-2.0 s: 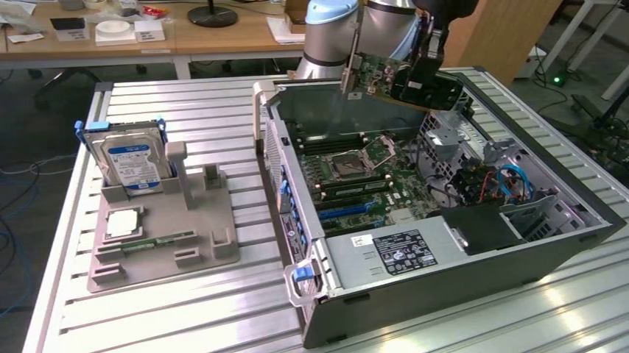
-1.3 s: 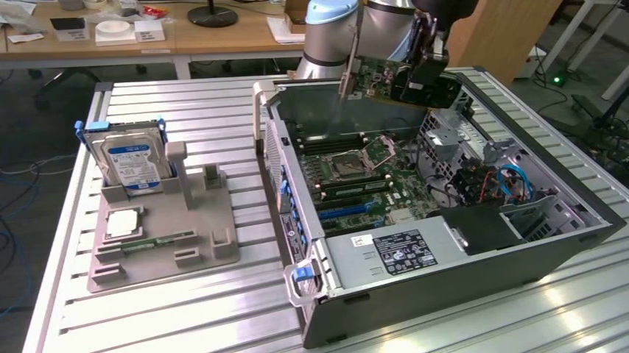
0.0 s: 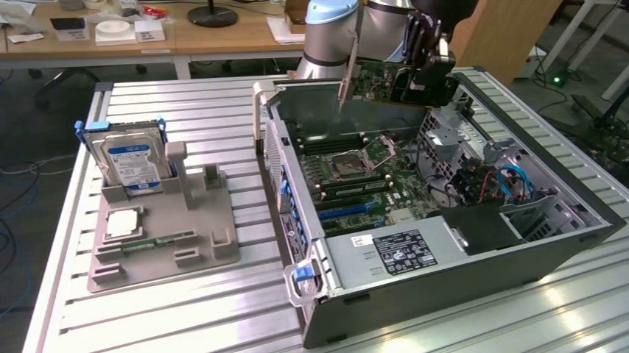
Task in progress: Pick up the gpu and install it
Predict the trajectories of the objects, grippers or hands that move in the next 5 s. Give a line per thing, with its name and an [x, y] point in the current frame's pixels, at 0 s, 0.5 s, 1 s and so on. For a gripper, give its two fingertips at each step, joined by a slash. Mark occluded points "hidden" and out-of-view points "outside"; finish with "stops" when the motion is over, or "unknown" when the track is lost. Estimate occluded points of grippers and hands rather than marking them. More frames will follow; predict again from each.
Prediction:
green graphics card: [402, 83] [402, 84] [402, 85] [402, 86] [402, 87] [402, 88] [402, 90] [402, 93] [402, 97] [400, 102] [397, 107]
gripper: [404, 92]/[407, 100] [404, 93]/[407, 100] [403, 93]/[407, 101] [403, 94]/[407, 101] [403, 94]/[407, 102] [403, 95]/[408, 103] [403, 96]/[408, 104] [404, 99]/[409, 107] [404, 103]/[409, 111] [403, 108]/[408, 116] [401, 112]/[406, 120]

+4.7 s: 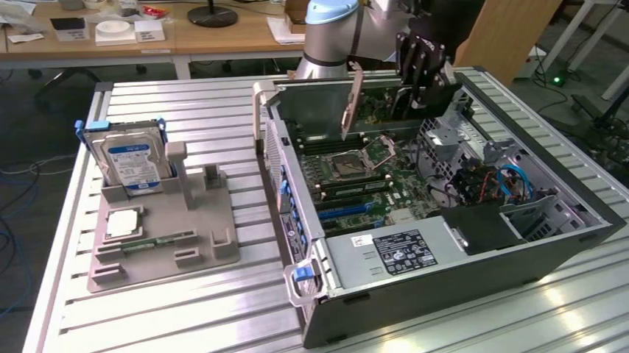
green graphics card: [400, 104] [395, 109] [390, 113] [385, 118] [381, 122] [381, 124] [378, 128] [374, 132] [372, 135] [370, 138] [368, 141]
gripper: [402, 109]/[408, 117] [400, 114]/[405, 122] [387, 118]/[392, 126] [385, 123]/[390, 131] [385, 126]/[389, 134] [385, 128]/[389, 136] [383, 132]/[387, 140] [378, 136]/[382, 144] [375, 139]/[379, 147] [375, 142]/[379, 150] [371, 146]/[376, 154]

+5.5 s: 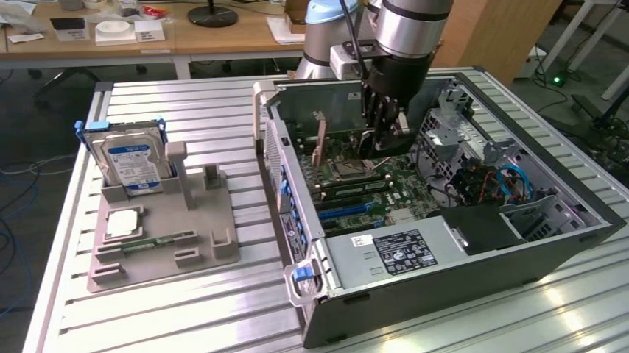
green graphics card: [366, 144] [366, 146] [366, 148] [367, 151] [366, 154] [364, 157] [363, 161] [361, 165] [360, 167] [359, 170] [357, 173]
gripper: [369, 149]/[374, 157] [370, 151]/[374, 159] [371, 153]/[375, 161] [372, 155]/[376, 164] [370, 158]/[375, 167] [369, 162]/[374, 170] [369, 166]/[374, 174] [366, 169]/[370, 177] [365, 172]/[369, 180] [362, 175]/[366, 183] [361, 178]/[365, 186]

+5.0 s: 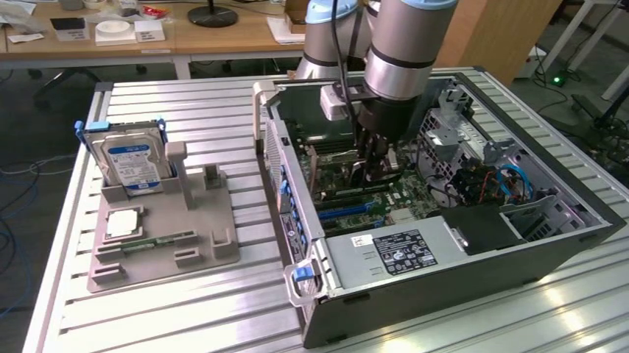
green graphics card: [357, 173] [355, 176] [354, 179] [353, 182] [353, 184] [352, 186] [351, 188] [351, 189] stops
gripper: [361, 178]/[365, 186] [359, 181]/[363, 189] [358, 184]/[362, 192] [358, 187]/[362, 195] [357, 189]/[360, 197] [356, 191]/[359, 200] [355, 193]/[359, 201] stops

